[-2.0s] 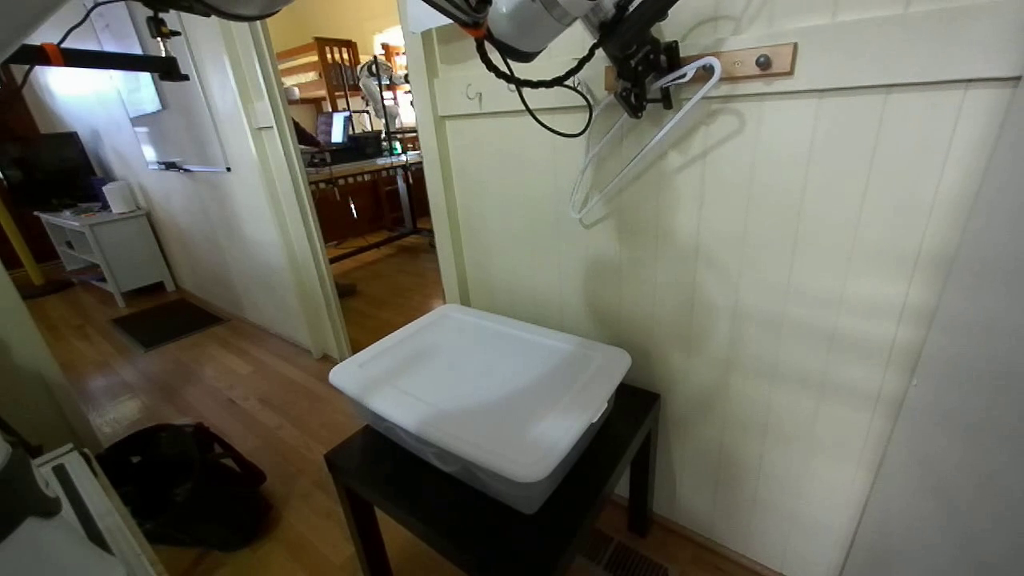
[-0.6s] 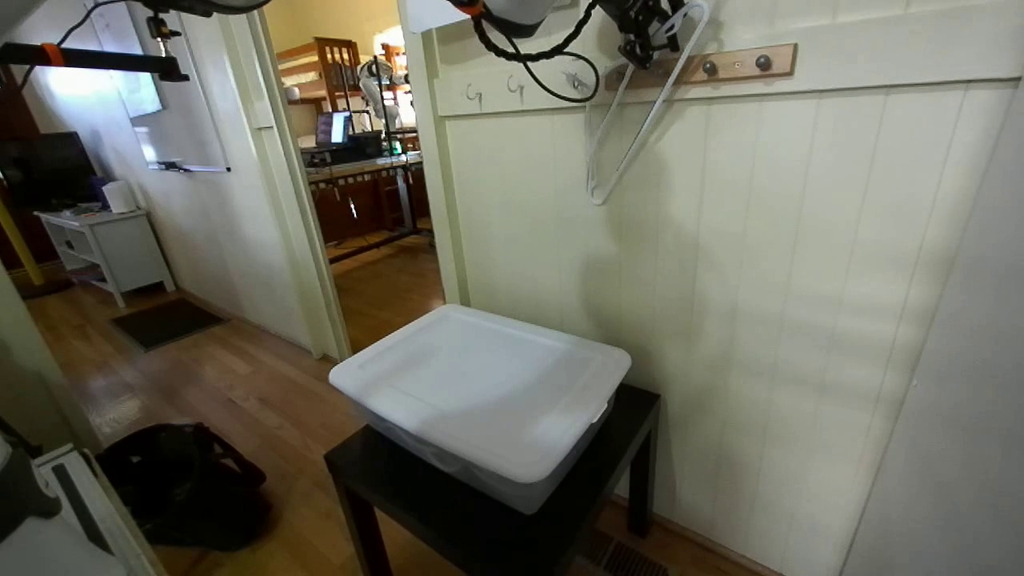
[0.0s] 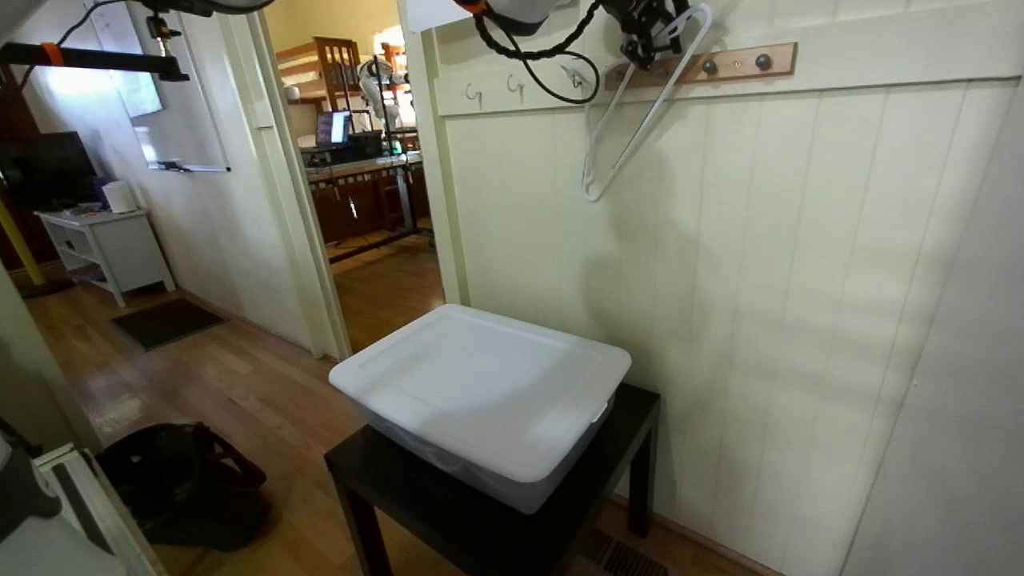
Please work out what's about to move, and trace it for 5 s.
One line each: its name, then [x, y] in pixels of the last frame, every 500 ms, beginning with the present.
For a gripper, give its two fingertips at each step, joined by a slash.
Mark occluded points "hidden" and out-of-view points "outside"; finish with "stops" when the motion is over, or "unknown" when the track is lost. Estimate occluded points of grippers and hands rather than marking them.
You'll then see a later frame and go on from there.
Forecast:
white plastic clothes hanger: [635, 93] [636, 93] [637, 93] [633, 98] [626, 114] [623, 124] [624, 119] [620, 114] [618, 112] [620, 110] [620, 120]
gripper: [682, 52]/[682, 52] [687, 55]/[687, 55] [689, 58]/[689, 58] [687, 64]/[687, 64] [673, 90]/[673, 90] [668, 111]/[668, 111] [672, 94]/[672, 94] [670, 94]/[670, 94] [670, 96]/[670, 96] [674, 99]/[674, 99] [674, 109]/[674, 109]

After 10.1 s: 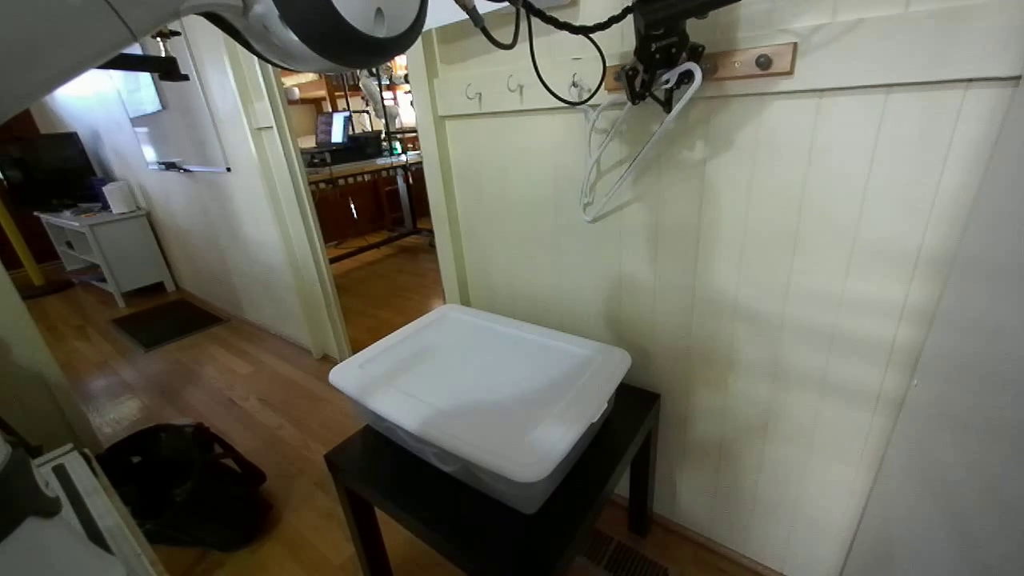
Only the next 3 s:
white plastic clothes hanger: [629, 125] [576, 152] [589, 155] [613, 152] stops
gripper: [670, 113]/[666, 114] [665, 110]/[634, 120] [632, 116]/[587, 126] [600, 117]/[557, 129] [572, 122]/[534, 134] [549, 128]/[516, 138] [546, 116]/[515, 134]

